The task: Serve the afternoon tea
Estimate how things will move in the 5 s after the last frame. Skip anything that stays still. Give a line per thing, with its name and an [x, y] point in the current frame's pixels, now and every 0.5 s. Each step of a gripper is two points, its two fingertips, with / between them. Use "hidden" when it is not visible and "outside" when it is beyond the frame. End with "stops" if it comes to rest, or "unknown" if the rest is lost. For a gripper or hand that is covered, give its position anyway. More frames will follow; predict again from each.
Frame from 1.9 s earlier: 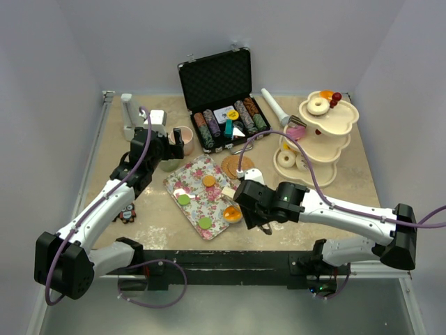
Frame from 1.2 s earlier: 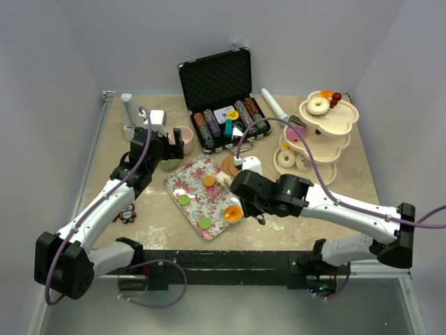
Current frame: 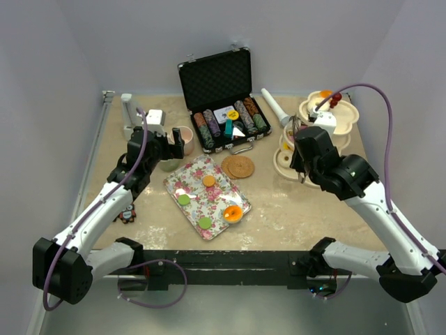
metal serving tongs: [298, 144] [285, 155] [272, 165] [259, 176] [243, 202] [246, 211] [246, 210] [247, 206] [247, 201] [260, 181] [276, 161]
orange-topped tart: [233, 214] [233, 214] [233, 214] [233, 214] [233, 214] [233, 214] [233, 209] [233, 200] [233, 191] hidden hidden
robot's right gripper: [295, 155]/[302, 156] [301, 154]/[308, 155] [290, 157]/[298, 157] [262, 183]/[271, 181] [247, 210]/[260, 205] [251, 222]/[264, 215] [251, 226]/[263, 219] [253, 226]/[263, 220] [254, 215]/[260, 212] [253, 186]/[261, 185] [272, 172]/[280, 172]

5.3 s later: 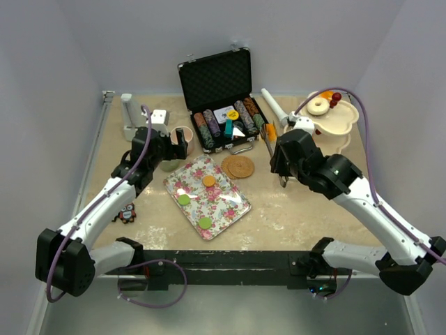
metal serving tongs: [275, 152] [298, 93] [326, 99] [349, 109] [341, 129] [337, 135] [337, 125] [322, 116] [307, 107] [320, 85] [326, 76]
orange-topped tart: [270, 133] [298, 68] [329, 76] [354, 86] [344, 106] [337, 116] [337, 117] hidden hidden hidden hidden
robot's left gripper: [163, 142]/[187, 143] [163, 142]/[187, 143] [164, 141]/[187, 143] [165, 140]/[188, 142] [165, 140]/[188, 142] [165, 140]/[188, 142] [164, 140]/[188, 141] [195, 147]/[215, 150] [215, 149]/[233, 150] [268, 163]/[282, 160] [298, 157]/[311, 154]
robot's right gripper: [273, 161]/[281, 161] [296, 105]/[305, 106] [351, 97]/[360, 101] [341, 122]/[350, 125] [334, 142]/[344, 145] [329, 145]/[343, 149] [332, 135]/[350, 140] [315, 108]/[330, 110] [302, 125]/[314, 125] [314, 107]/[328, 106] [319, 102]/[334, 99]

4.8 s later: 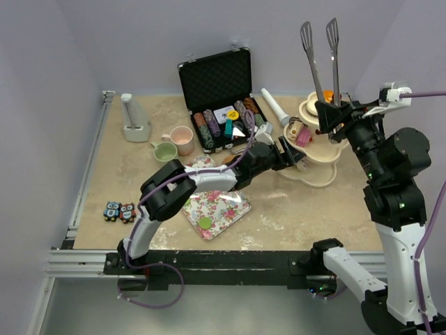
metal serving tongs: [326, 75] [326, 78] [326, 81] [326, 85] [326, 89] [327, 91] [328, 92] [310, 91] [259, 127] [228, 174] [224, 194]
beige cake roll: [294, 131] [295, 130] [295, 129] [286, 128] [275, 128] hidden hidden [271, 126] hidden [271, 126] [271, 126]
orange-topped tart: hidden hidden hidden hidden [311, 129] [307, 130] [303, 131] stops
cream three-tier dessert stand: [317, 141] [317, 141] [317, 141] [309, 143] [298, 145] [295, 147] stops
robot's left gripper: [292, 158]/[305, 154] [304, 158]/[316, 154] [308, 157]/[313, 154] [295, 156]/[300, 153] [278, 158]/[282, 157] [269, 160]/[273, 160] [261, 153]/[275, 155] [232, 125]/[252, 136] [166, 125]/[189, 126] [144, 117]/[167, 113] [147, 119]/[170, 115]
robot's right gripper: [318, 100]/[333, 99] [319, 103]/[335, 100] [319, 109]/[334, 106] [320, 112]/[335, 110] [319, 116]/[333, 113] [319, 116]/[334, 114] [320, 116]/[335, 115] [309, 114]/[323, 111] [251, 143]/[261, 138] [224, 196]/[233, 191] [226, 205]/[236, 202]

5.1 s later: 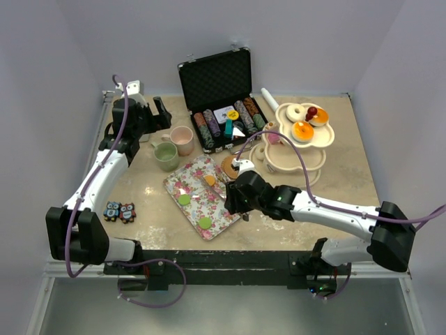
metal serving tongs: [224, 195] [224, 196] [231, 194] [241, 191] [265, 197] [276, 198] [282, 195] [283, 193] [280, 190] [249, 190] [216, 216]
orange macaron: [208, 181] [210, 180] [217, 176] [227, 170] [256, 177] [271, 177] [282, 179] [282, 181] [282, 181] hidden [282, 181]
robot's left gripper: [147, 119]/[170, 115] [149, 119]/[171, 116] [150, 120]/[172, 116] [152, 121]/[174, 117] [153, 122]/[175, 118] [156, 123]/[177, 119] stops
robot's right gripper: [226, 205]/[236, 202] [225, 206]/[235, 203] [229, 206]/[237, 204] [241, 201]/[250, 200] [263, 206]/[271, 207] [272, 206]/[280, 209] [277, 203]/[285, 207] [277, 200]/[289, 206] [274, 196]/[284, 199] [248, 200]/[257, 200] [218, 231]/[228, 226]

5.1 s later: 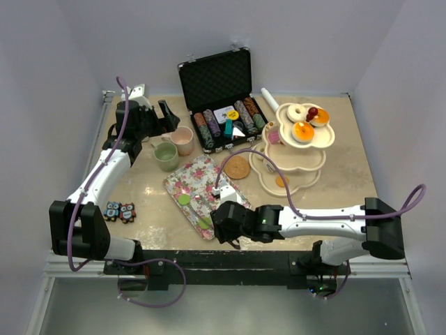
metal serving tongs: [211, 220] [204, 218] [204, 218] [207, 213] [241, 204] [265, 201] [275, 193] [275, 193] [272, 190] [255, 207] [237, 224]
green macaron: [184, 200] [184, 199] [187, 196] [193, 192] [232, 184] [261, 182] hidden [273, 177] hidden hidden hidden
robot's right gripper: [216, 233]/[226, 228] [208, 231]/[218, 225] [205, 231]/[214, 225] [208, 222]/[216, 219] [241, 210]/[249, 210] [263, 208]/[271, 211] [271, 200]/[279, 202] [270, 199]/[280, 202] [267, 197]/[278, 200] [239, 211]/[249, 210] [223, 244]/[235, 239]

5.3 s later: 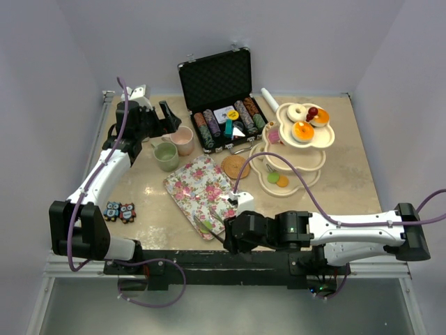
metal serving tongs: [226, 235] [228, 237] [227, 238] [229, 238] [230, 239] [232, 233] [246, 204] [266, 193] [282, 185] [288, 184] [287, 185]
green macaron: [205, 226] [206, 227] [206, 227] [208, 225] [210, 224] [215, 216] [233, 184] hidden hidden hidden hidden
robot's right gripper: [225, 245]/[236, 240] [230, 249]/[240, 243] [228, 251]/[238, 245] [231, 251]/[242, 246] [232, 251]/[242, 246] [233, 249]/[241, 245] [244, 214]/[253, 214] [263, 204]/[271, 207] [275, 186]/[283, 189] [278, 189]/[286, 192] [282, 194]/[290, 197]

